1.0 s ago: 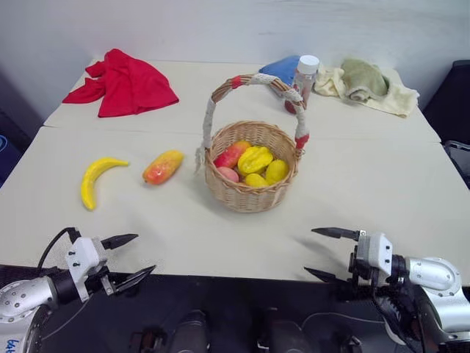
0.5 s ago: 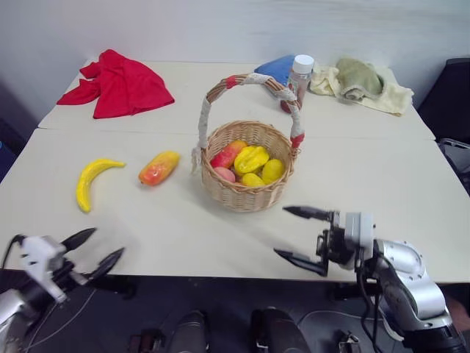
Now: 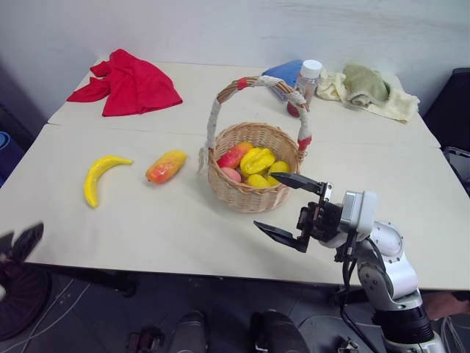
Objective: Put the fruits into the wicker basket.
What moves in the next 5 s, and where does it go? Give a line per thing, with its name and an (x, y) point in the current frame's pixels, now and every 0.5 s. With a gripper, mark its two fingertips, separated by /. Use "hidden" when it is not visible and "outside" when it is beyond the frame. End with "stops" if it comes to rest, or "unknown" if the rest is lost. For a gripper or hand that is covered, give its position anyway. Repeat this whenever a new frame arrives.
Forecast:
yellow banana: (91, 175) (91, 175) (54, 129) (223, 144) (244, 163) (244, 163) (244, 163) (244, 163) (244, 163) (244, 163) (281, 150)
red-yellow mango: (159, 168) (159, 168) (159, 168) (159, 168) (159, 168) (159, 168) (157, 167) (150, 160) (203, 130) (233, 168) (270, 154)
wicker basket: (247, 157) (247, 157) (247, 157) (247, 157) (247, 157) (247, 157) (247, 157) (247, 157) (247, 157) (247, 157) (286, 143)
left gripper: (14, 232)/(43, 223) (79, 187)/(87, 186) (48, 142)/(57, 144) (202, 139)/(214, 151) (181, 143)/(199, 158) (41, 206)/(74, 213) (110, 162)/(134, 174) (145, 155)/(160, 169) (195, 125)/(214, 147) (198, 138)/(214, 167) (203, 142)/(216, 172)
right gripper: (269, 174)/(253, 221) (260, 173)/(246, 219) (281, 168)/(262, 212) (304, 162)/(281, 200) (302, 164)/(277, 202) (280, 174)/(261, 217) (279, 173)/(260, 215) (283, 168)/(261, 210) (305, 154)/(280, 190) (307, 134)/(286, 161) (339, 130)/(324, 148)

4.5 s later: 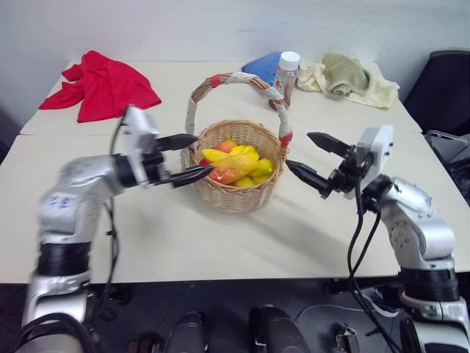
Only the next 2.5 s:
yellow banana: (244, 163) (281, 150) (318, 136) (349, 133) (354, 139) (355, 142)
red-yellow mango: (233, 168) (270, 154) (307, 141) (337, 137) (340, 142) (342, 144)
wicker basket: (247, 157) (286, 143) (326, 129) (356, 128) (358, 137) (358, 140)
left gripper: (198, 138)/(214, 167) (203, 142)/(216, 172) (207, 146)/(218, 177) (207, 154)/(217, 185) (175, 182)/(187, 210) (154, 199)/(168, 227)
right gripper: (307, 134)/(286, 161) (339, 130)/(324, 148) (371, 125)/(361, 135) (399, 133)/(390, 140) (415, 163)/(389, 186) (380, 201)/(358, 235)

